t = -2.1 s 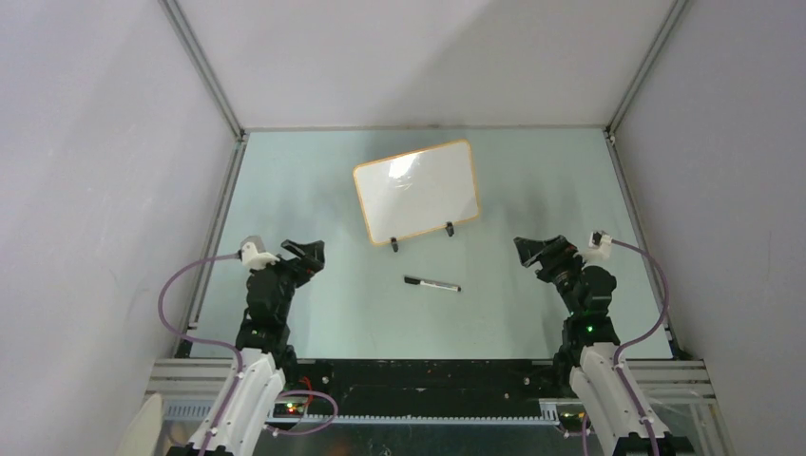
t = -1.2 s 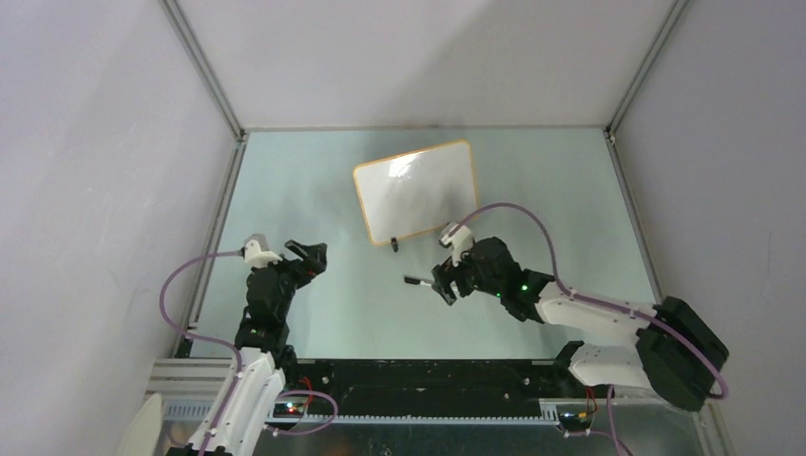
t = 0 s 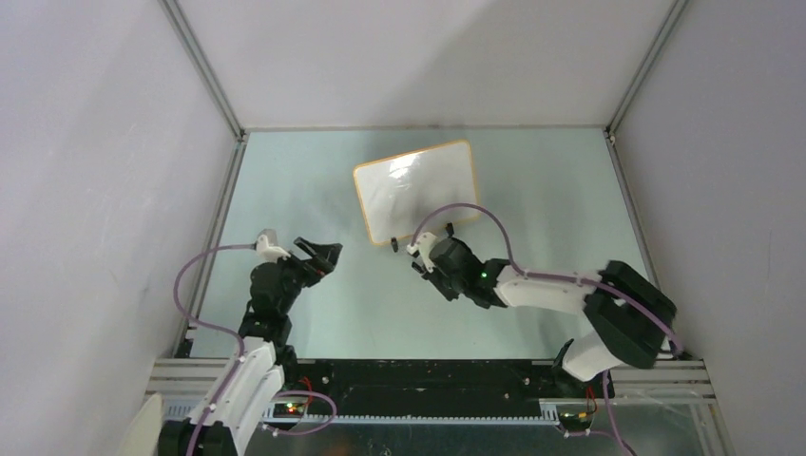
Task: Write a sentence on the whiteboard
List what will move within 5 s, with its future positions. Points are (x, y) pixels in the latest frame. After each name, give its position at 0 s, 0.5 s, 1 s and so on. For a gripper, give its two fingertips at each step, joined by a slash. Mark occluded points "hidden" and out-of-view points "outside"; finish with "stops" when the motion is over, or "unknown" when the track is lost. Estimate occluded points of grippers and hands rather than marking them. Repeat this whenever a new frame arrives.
white marker pen: (431, 280) (430, 275) (428, 276) (433, 275) (432, 275) (431, 274) (430, 274) (431, 269) (433, 262) (434, 256) (440, 252)
black marker cap: (417, 267) (413, 258) (411, 258) (418, 256) (419, 256) (418, 255) (415, 253) (413, 248) (412, 243) (412, 238) (421, 237)
robot's left gripper: (320, 259)/(339, 246) (378, 247)/(388, 243) (401, 246)/(409, 243) (416, 248)/(420, 247) (420, 248)/(422, 248) (418, 249)/(418, 249) (414, 246)/(414, 246) (410, 240)/(410, 240) (410, 236)/(410, 236) (408, 231)/(408, 231) (420, 230)/(420, 230)
robot's right gripper: (439, 282)/(439, 282) (434, 274)/(434, 274) (431, 277)/(431, 277) (433, 273)/(433, 273) (433, 273)/(433, 273) (426, 282)/(437, 267) (427, 284)/(433, 273) (427, 287)/(436, 271) (437, 270)/(447, 260) (440, 259)/(447, 252) (443, 255)/(447, 250)

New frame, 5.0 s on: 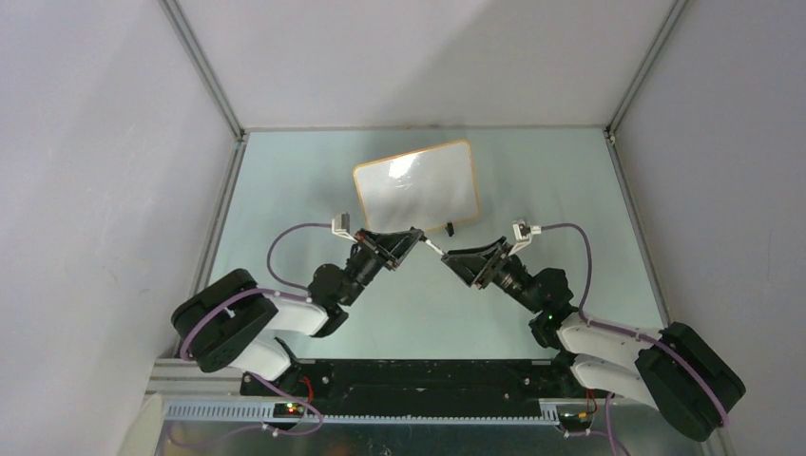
white marker pen: (441, 252) (443, 252) (447, 247) (469, 242) (492, 236) (506, 233) (515, 233) (530, 231) (527, 236) (517, 236) (507, 239)
black marker cap: (422, 237) (426, 237) (372, 216) hidden hidden hidden hidden (472, 280) stops
robot's left gripper: (420, 230)/(420, 230) (425, 231)/(425, 231) (372, 211)/(372, 211) (387, 234)/(387, 234) (427, 267)/(427, 267) (444, 272)/(445, 272) (476, 267)/(478, 267) (459, 271)/(483, 275) (387, 236)/(417, 239) (333, 233)/(359, 230) (352, 218)/(365, 218)
robot's right gripper: (443, 255)/(448, 250) (447, 253)/(447, 253) (454, 252)/(454, 251) (494, 235)/(494, 235) (511, 236)/(512, 236) (507, 239)/(508, 239) (511, 237)/(512, 237) (535, 237)/(536, 237) (527, 242)/(528, 242) (518, 242)/(519, 242) (509, 245)/(510, 244)

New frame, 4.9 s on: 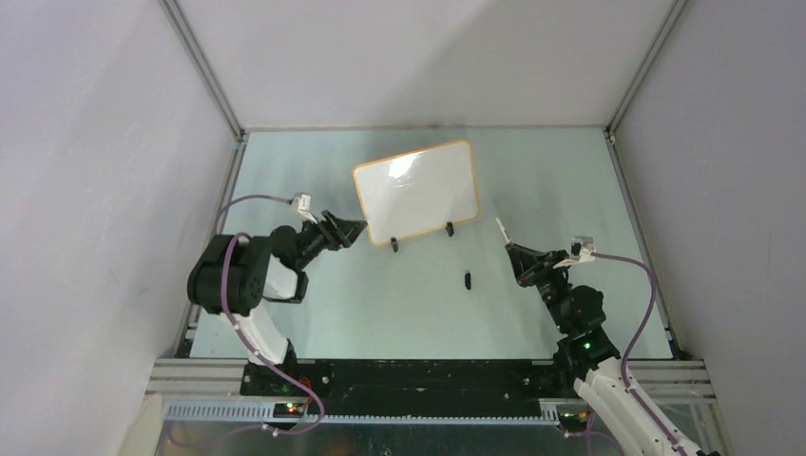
robot's left gripper: (350, 222)/(365, 221) (361, 209)/(368, 211) (360, 213)/(368, 214) (356, 209)/(365, 209) (363, 202)/(369, 202) (373, 201)/(373, 201) (383, 211)/(383, 211) (388, 216)/(388, 216) (384, 222)/(391, 228) (378, 207)/(386, 211) (383, 196)/(383, 196)

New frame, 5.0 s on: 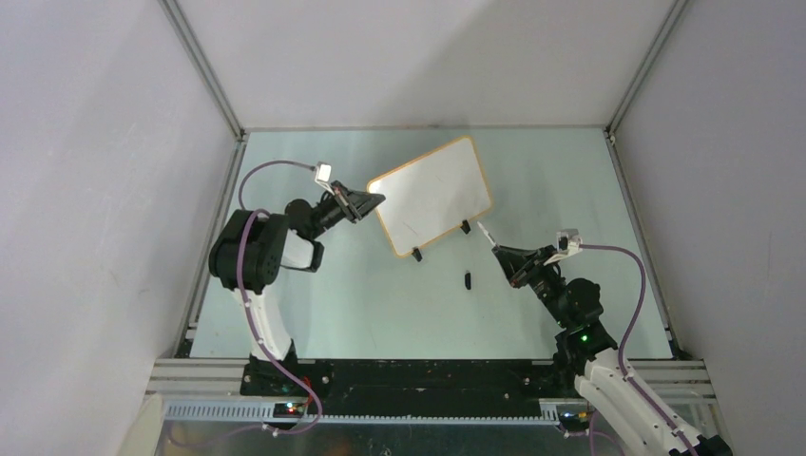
white marker pen: (492, 243) (492, 243) (492, 242) (468, 223) (451, 213) (444, 213) (441, 217) (438, 213) (435, 203) (439, 212) (438, 215)
robot's left gripper: (383, 196)/(383, 196) (386, 200)/(386, 200) (388, 205)/(388, 205) (388, 212)/(393, 213) (379, 206)/(392, 209) (363, 193)/(381, 190) (357, 173)/(374, 170) (371, 176)/(385, 174) (375, 184)/(388, 184) (385, 198)/(395, 200) (387, 187)/(393, 187)
robot's right gripper: (495, 247)/(496, 247) (495, 247)/(496, 247) (496, 247)/(497, 246) (476, 220)/(477, 220) (450, 216)/(451, 216) (449, 215)/(450, 214) (446, 222)/(447, 221) (445, 217)/(446, 216) (438, 205)/(439, 205) (440, 214)/(441, 213) (434, 216)/(435, 215)

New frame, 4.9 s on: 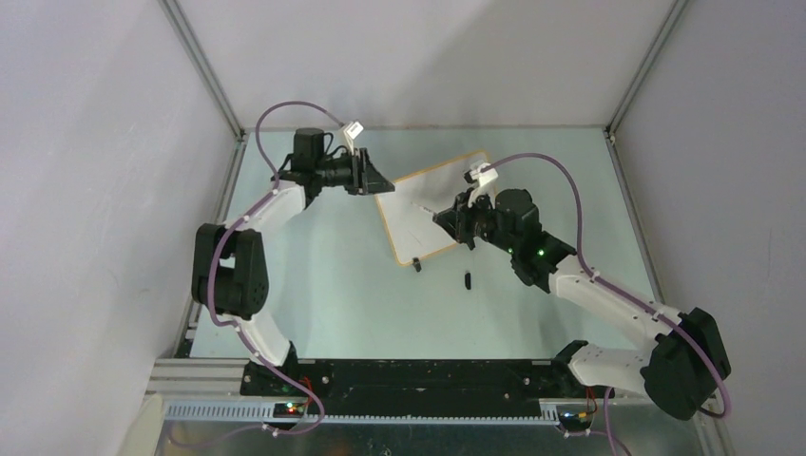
white marker pen: (438, 215) (434, 216) (437, 217) (439, 217) (440, 216) (451, 211) (461, 207) stops
robot's left gripper: (387, 188)/(393, 188) (385, 190)/(389, 191) (390, 194)/(390, 194) (389, 195)/(389, 195) (383, 196)/(386, 197) (359, 191)/(377, 191) (314, 213)/(338, 202) (359, 233)/(380, 232) (386, 232)/(401, 235) (400, 224)/(400, 224) (397, 216)/(397, 216)
robot's right gripper: (436, 216)/(437, 215) (431, 214)/(432, 213) (439, 211)/(440, 210) (437, 215)/(438, 214) (435, 217)/(436, 216) (446, 217)/(447, 217) (466, 210)/(468, 209) stops

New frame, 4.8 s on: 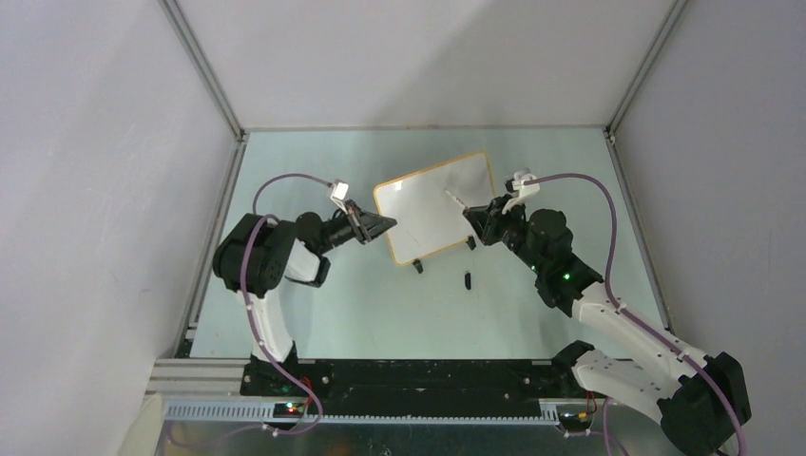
white marker pen: (462, 207) (463, 207) (458, 207) (444, 210) (439, 208) (438, 202) (441, 199) (443, 200) (439, 205) (432, 205) (429, 206)
yellow-framed whiteboard: (436, 208) (452, 208) (461, 212) stops
robot's left gripper: (395, 220)/(395, 220) (408, 213)/(408, 213) (415, 219)/(416, 220) (404, 223)/(408, 226) (404, 223)/(409, 228) (409, 225)/(414, 230) (410, 224)/(414, 229) stops
robot's right gripper: (467, 209)/(469, 209) (467, 209)/(469, 209) (468, 209)/(469, 209) (446, 212)/(447, 212) (442, 212)/(443, 211) (439, 202)/(441, 201) (443, 202)/(445, 202) (449, 198)/(450, 198) (440, 204)/(441, 204) (429, 204)/(430, 203) (427, 207)/(429, 206)

